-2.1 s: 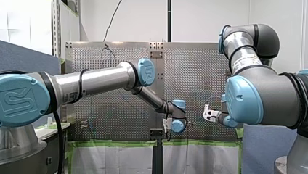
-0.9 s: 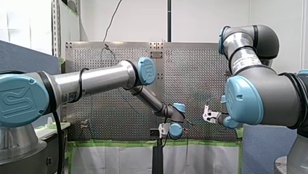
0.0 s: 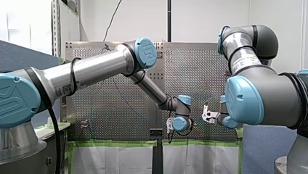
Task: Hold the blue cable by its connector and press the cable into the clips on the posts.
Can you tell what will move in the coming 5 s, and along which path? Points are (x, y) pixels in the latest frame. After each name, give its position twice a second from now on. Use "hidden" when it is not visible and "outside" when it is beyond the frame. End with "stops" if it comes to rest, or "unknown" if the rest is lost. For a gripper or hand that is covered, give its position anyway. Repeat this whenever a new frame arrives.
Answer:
robot's left gripper: (190, 123) (191, 125) (192, 126) (191, 127) (190, 127) (189, 127) (186, 130) (185, 125) (184, 121) (180, 129) (180, 128)
robot's right gripper: (209, 115) (210, 115) (210, 115) (210, 115) (210, 115) (210, 116) (211, 120) (214, 127) (215, 132) (216, 129) (216, 128)

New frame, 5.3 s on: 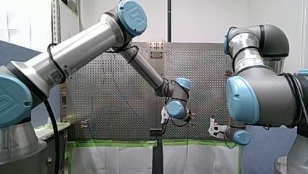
robot's left gripper: (188, 116) (188, 107) (182, 101) (182, 108) (186, 103) (183, 106) (184, 113) (186, 114) (184, 117) (178, 118) (176, 120)

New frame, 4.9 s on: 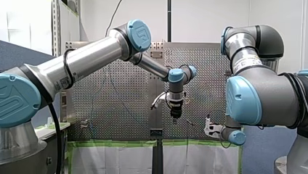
robot's left gripper: (176, 120) (176, 126) (177, 126) (180, 129) (182, 126) (183, 130) (185, 132) (185, 132) (183, 134) (181, 137) (181, 137)

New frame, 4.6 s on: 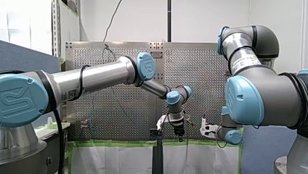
robot's left gripper: (181, 137) (181, 137) (182, 135) (182, 137) (182, 136) (181, 136) (181, 141) (180, 144) (177, 147) (173, 151) (173, 149)

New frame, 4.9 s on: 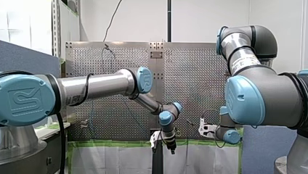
robot's left gripper: (173, 149) (174, 149) (175, 148) (175, 148) (176, 146) (175, 136) (179, 130) (183, 131) (186, 122) stops
robot's right gripper: (205, 127) (205, 127) (205, 127) (205, 127) (206, 127) (207, 126) (210, 122) (215, 119) stops

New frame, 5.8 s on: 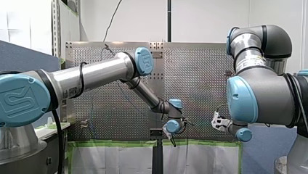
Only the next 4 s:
robot's left gripper: (183, 120) (185, 121) (184, 120) (184, 124) (184, 122) (182, 129) (181, 126) (179, 122) (179, 120)

